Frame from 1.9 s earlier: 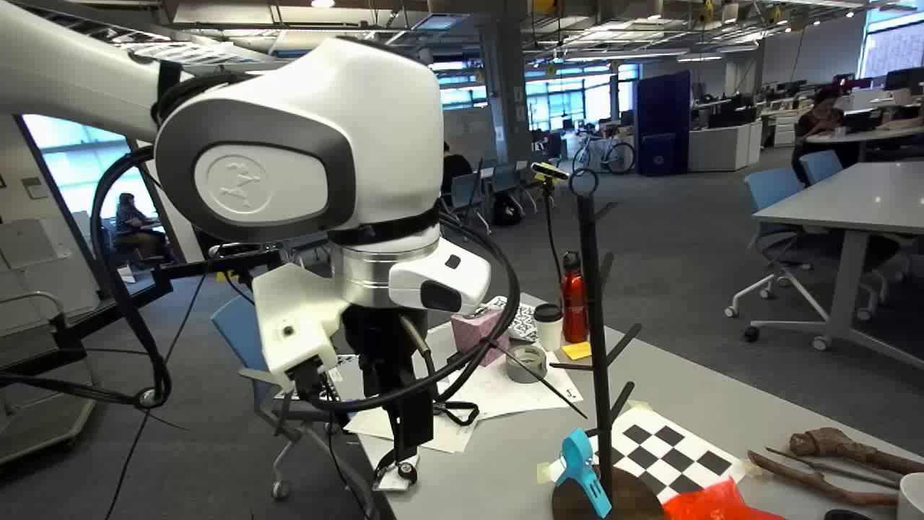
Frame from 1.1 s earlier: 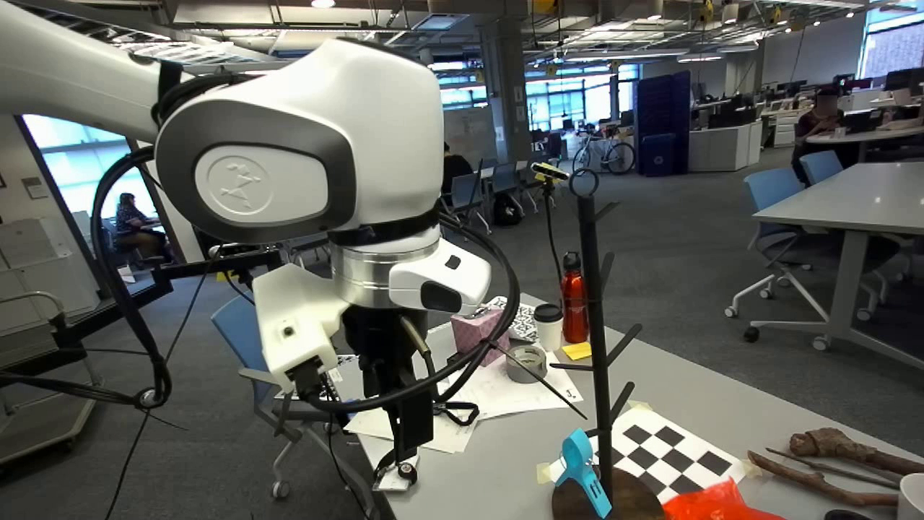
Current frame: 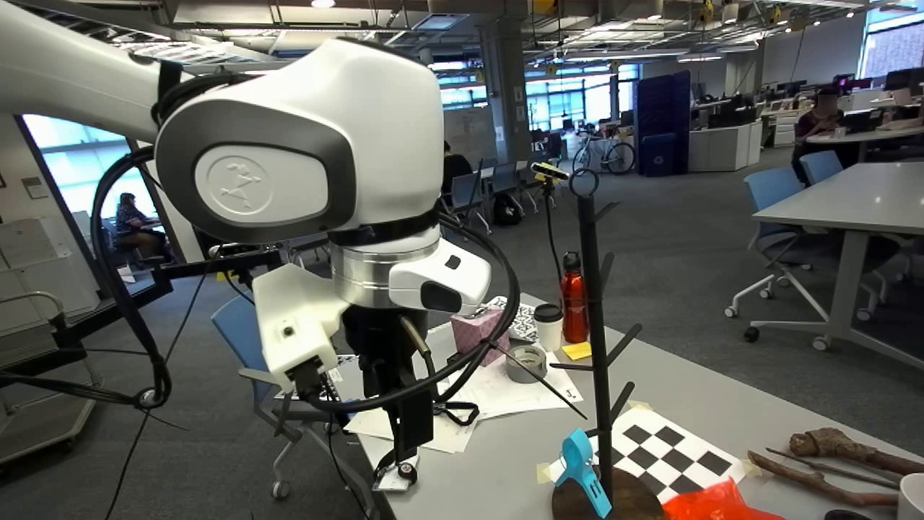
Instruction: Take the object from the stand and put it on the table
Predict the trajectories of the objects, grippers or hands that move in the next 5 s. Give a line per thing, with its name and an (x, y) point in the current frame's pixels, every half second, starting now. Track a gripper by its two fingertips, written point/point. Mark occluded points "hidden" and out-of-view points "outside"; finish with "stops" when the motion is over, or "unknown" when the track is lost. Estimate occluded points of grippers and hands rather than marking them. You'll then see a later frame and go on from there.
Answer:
gripper: (405, 456)/(376, 398) (405, 456)/(376, 398) (424, 456)/(393, 402) (465, 478)/(430, 426) (476, 481)/(440, 429) (507, 480)/(466, 432) (543, 493)/(499, 446) (541, 496)/(498, 449) (567, 493)/(519, 448) (580, 500)/(529, 453) (578, 500)/(528, 454)

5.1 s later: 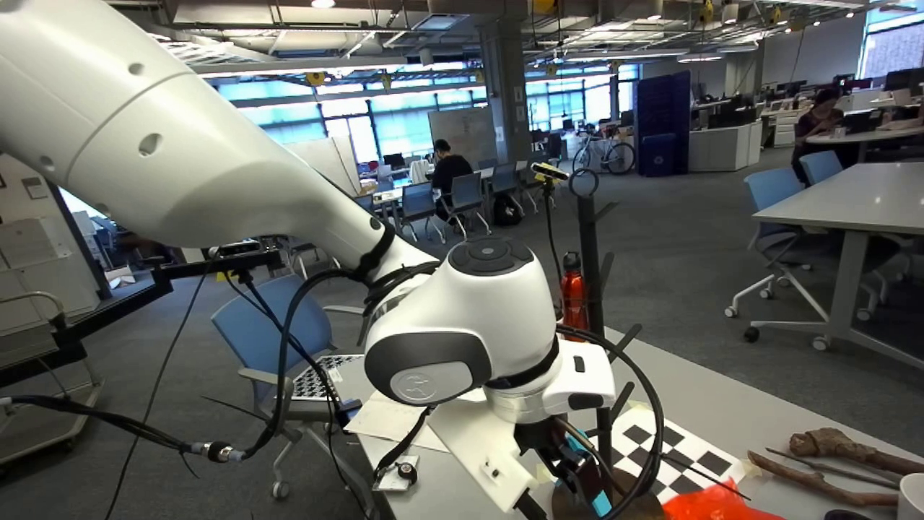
blue plastic clip: (582, 471) (582, 471) (582, 471) (582, 471) (582, 472) (582, 472) (578, 470) (572, 466) (567, 467) (552, 463) (537, 459)
gripper: (576, 498)/(526, 453) (589, 491)/(539, 450) (600, 493)/(550, 452) (606, 485)/(557, 448) (599, 481)/(566, 456) (598, 483)/(565, 458) (594, 476)/(561, 452) (587, 467)/(555, 443) (583, 470)/(550, 444) (577, 470)/(544, 445) (553, 459)/(523, 435)

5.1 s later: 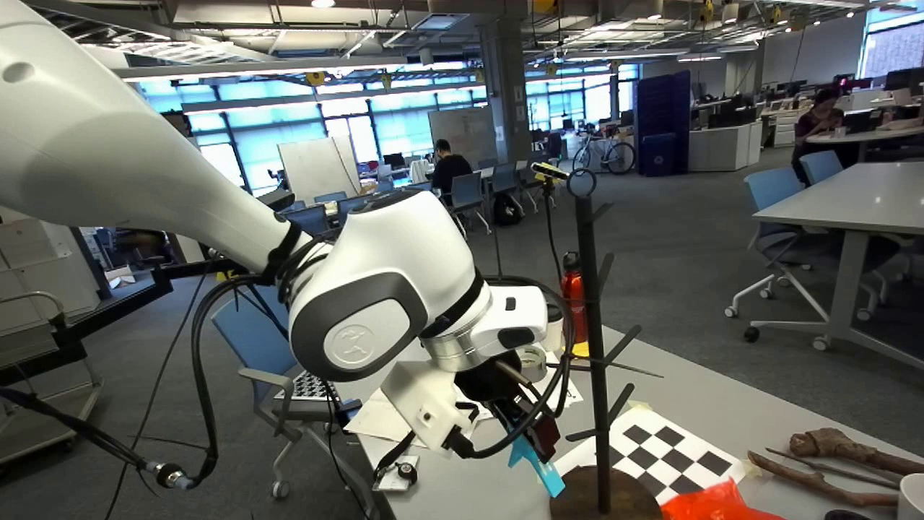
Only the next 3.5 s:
blue plastic clip: (533, 458) (521, 440) (515, 457) hidden hidden hidden hidden hidden
gripper: (546, 454)/(516, 431) (534, 424)/(505, 406) (521, 417)/(483, 397) (479, 423)/(448, 410) (461, 426)/(455, 423) (443, 427)/(428, 420) (440, 405)/(404, 391) (440, 402)/(401, 386)

